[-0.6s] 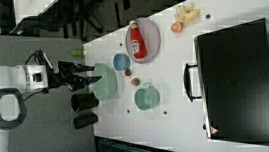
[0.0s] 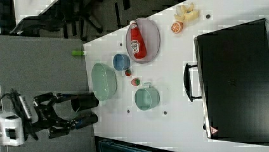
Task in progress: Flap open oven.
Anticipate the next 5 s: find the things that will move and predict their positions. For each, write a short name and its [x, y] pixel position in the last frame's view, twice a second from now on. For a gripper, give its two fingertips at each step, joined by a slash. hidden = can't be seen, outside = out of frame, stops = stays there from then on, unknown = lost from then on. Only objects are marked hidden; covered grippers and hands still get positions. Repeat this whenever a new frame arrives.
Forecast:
oven door with black handle: [200, 82] [200, 82] [200, 82] [200, 82] [200, 82] [200, 82] [200, 82] [199, 82] [196, 82] [193, 82] [189, 81]
black two-finger gripper: [91, 95]/[94, 117] [97, 100]/[99, 113] [104, 104]/[107, 109] [133, 98]/[135, 101] [160, 92]/[163, 94] [182, 91]/[186, 91] [190, 88]/[194, 88] [193, 86]/[197, 85] [188, 85]/[192, 84] [184, 84]/[187, 84] [179, 83]/[181, 83]

